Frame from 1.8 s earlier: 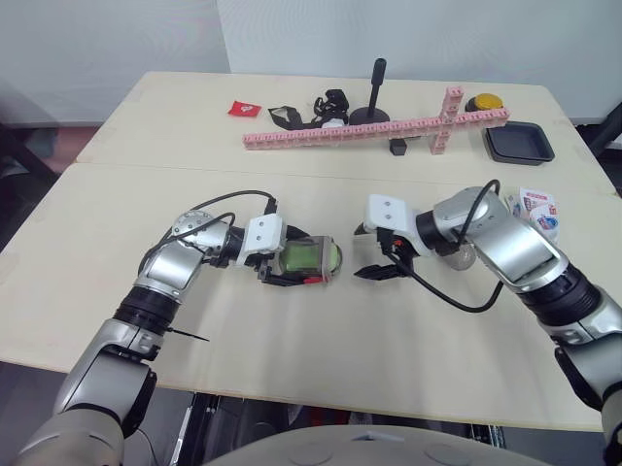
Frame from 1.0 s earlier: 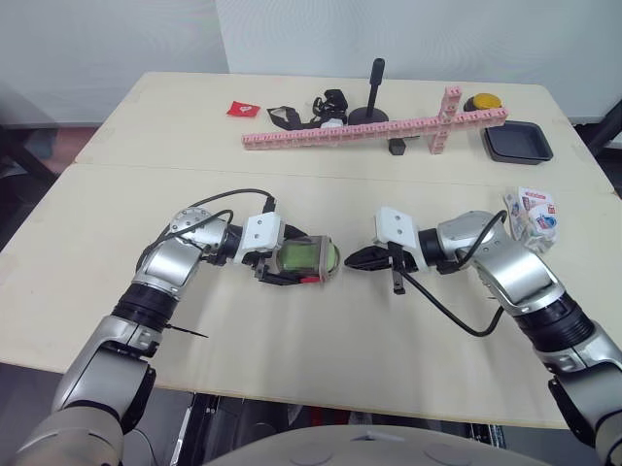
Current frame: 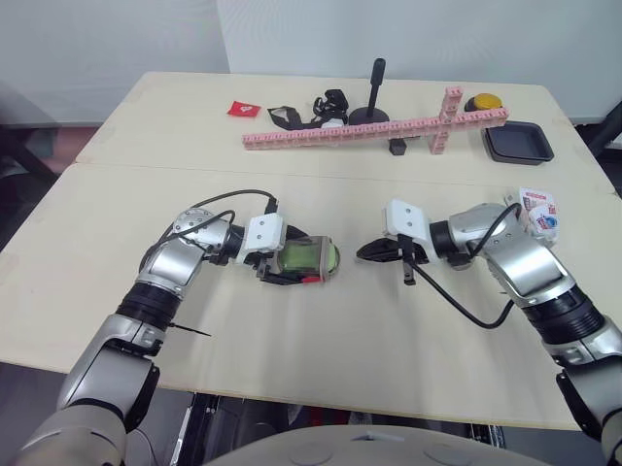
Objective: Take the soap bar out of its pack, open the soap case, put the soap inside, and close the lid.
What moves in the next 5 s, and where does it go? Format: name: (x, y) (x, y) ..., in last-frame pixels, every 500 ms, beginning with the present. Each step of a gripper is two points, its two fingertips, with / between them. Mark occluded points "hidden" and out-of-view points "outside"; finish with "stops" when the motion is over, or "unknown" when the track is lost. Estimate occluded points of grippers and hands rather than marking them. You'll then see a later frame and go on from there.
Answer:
green soap bar: (308, 256) (308, 251) (325, 247) (329, 245) (330, 244) (331, 244) (332, 242) (333, 239) (345, 245) (365, 239) (373, 239)
translucent soap case body: (305, 257) (305, 252) (321, 248) (325, 246) (327, 246) (327, 245) (327, 243) (329, 240) (342, 245) (362, 240) (370, 239)
left gripper: (315, 239)/(310, 281) (316, 234)/(310, 276) (328, 225)/(325, 270) (332, 225)/(329, 270) (333, 224)/(330, 270) (333, 224)/(330, 269) (334, 222)/(331, 267) (336, 217)/(333, 265) (323, 218)/(322, 263) (328, 211)/(330, 254) (349, 215)/(351, 259)
right gripper: (356, 253)/(357, 255) (375, 261)/(370, 278) (365, 266)/(361, 265) (346, 262)/(338, 256) (332, 261)/(323, 255) (326, 261)/(318, 256) (328, 259)/(320, 255) (329, 256)/(323, 252) (342, 258)/(337, 260) (365, 236)/(363, 258) (371, 229)/(373, 254)

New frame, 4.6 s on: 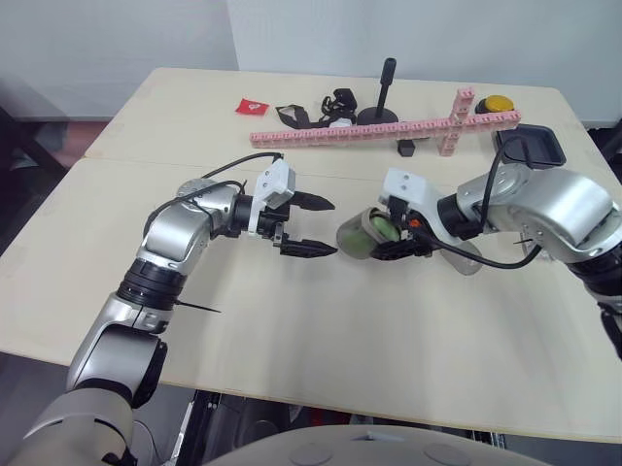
green soap bar: (370, 234) (374, 240) (376, 241) (375, 241) (375, 240) (375, 240) (360, 248) (346, 254) (351, 258) (347, 261) (345, 251)
translucent soap case body: (366, 235) (370, 240) (372, 241) (372, 241) (372, 240) (372, 240) (359, 248) (346, 255) (352, 259) (348, 262) (345, 253)
translucent soap case lid: (462, 255) (460, 254) (459, 254) (457, 254) (456, 254) (456, 254) (460, 255) hidden hidden (459, 254) (450, 250)
left gripper: (335, 207)/(338, 250) (353, 217)/(355, 261) (362, 219)/(364, 263) (370, 220)/(372, 262) (374, 227)/(375, 254) (374, 229)/(375, 252) (359, 235)/(360, 262) (345, 242)/(347, 270) (350, 245)/(353, 274) (346, 248)/(349, 276) (343, 240)/(346, 267)
right gripper: (372, 224)/(370, 254) (371, 230)/(374, 254) (374, 231)/(377, 255) (374, 231)/(377, 255) (374, 231)/(376, 255) (374, 231)/(376, 255) (360, 233)/(359, 276) (351, 234)/(349, 280) (376, 232)/(370, 276) (520, 252)/(488, 283) (595, 281)/(553, 299)

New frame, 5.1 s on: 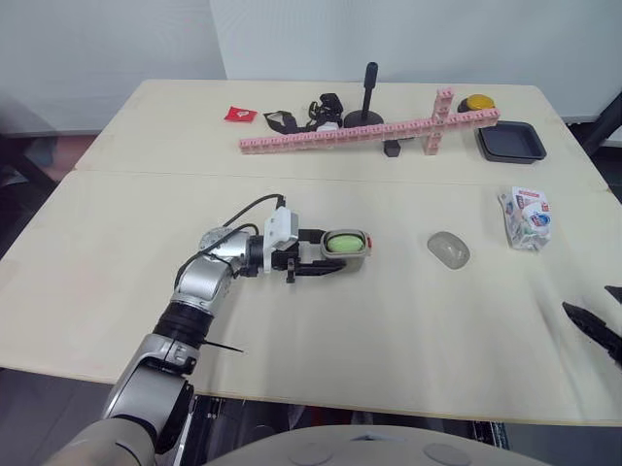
green soap bar: (345, 249) (353, 257) (357, 253) (356, 253) (357, 251) (355, 250) stops
translucent soap case body: (345, 250) (354, 258) (358, 255) (357, 255) (357, 253) (356, 252) stops
translucent soap case lid: (448, 249) (456, 253) (459, 254) (461, 255) (462, 254) (432, 232) (388, 221) (365, 232) (361, 234) stops
left gripper: (343, 238)/(346, 265) (352, 246)/(355, 273) (356, 243)/(359, 270) (356, 243)/(358, 269) (356, 242)/(359, 268) (355, 239)/(357, 265) (354, 237)/(357, 263) stops
right gripper: (605, 286)/(563, 303) (559, 229)/(526, 255) (485, 236)/(460, 259) (471, 241)/(449, 264) (467, 243)/(454, 264) (439, 224)/(429, 247) (393, 206)/(391, 238) (368, 216)/(370, 248) (363, 218)/(365, 254) (363, 218)/(365, 259) (363, 218)/(365, 263)

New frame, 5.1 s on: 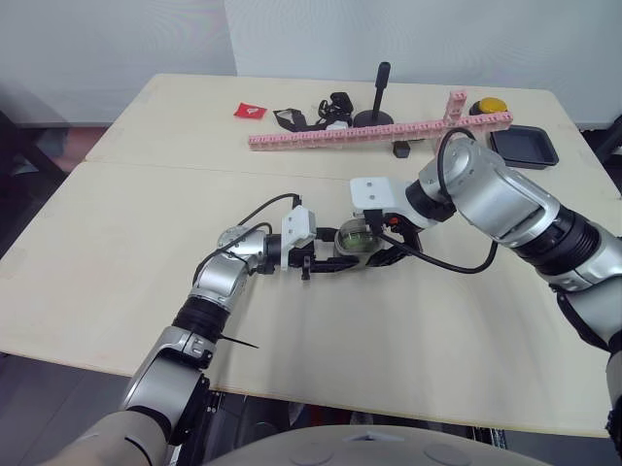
right gripper: (363, 218)/(365, 264) (396, 224)/(399, 268) (405, 224)/(408, 255) (399, 221)/(400, 232) (390, 220)/(390, 223) (380, 221)/(380, 224) (370, 222)/(370, 225) (366, 221)/(366, 223) (362, 220)/(362, 223) stops

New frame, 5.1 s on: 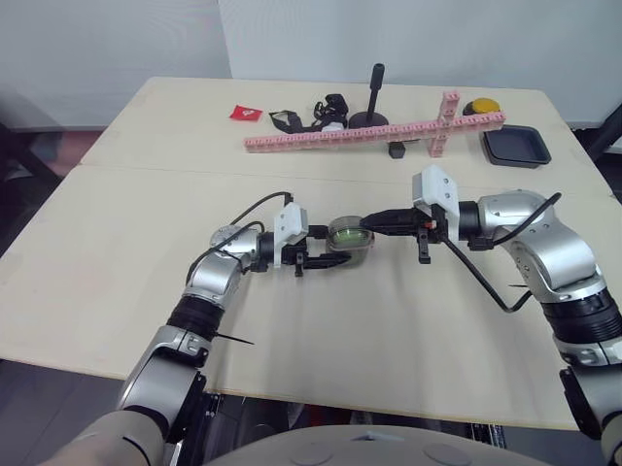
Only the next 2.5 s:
green soap bar: (350, 242) (351, 242) (348, 246) (343, 269) (340, 273) (337, 271)
translucent soap case body: (350, 245) (351, 245) (348, 249) (344, 271) (340, 275) (337, 272)
translucent soap case lid: (351, 231) (352, 230) (347, 220) (343, 238) (343, 243) (343, 243)
left gripper: (348, 232)/(352, 256) (350, 232)/(354, 257) (349, 246)/(353, 249) (347, 267)/(350, 262) (327, 256)/(335, 265) (304, 236)/(317, 263)
right gripper: (360, 221)/(360, 224) (390, 212)/(386, 244) (389, 231)/(389, 281) (386, 240)/(387, 292) (389, 238)/(388, 288) (394, 235)/(391, 282)

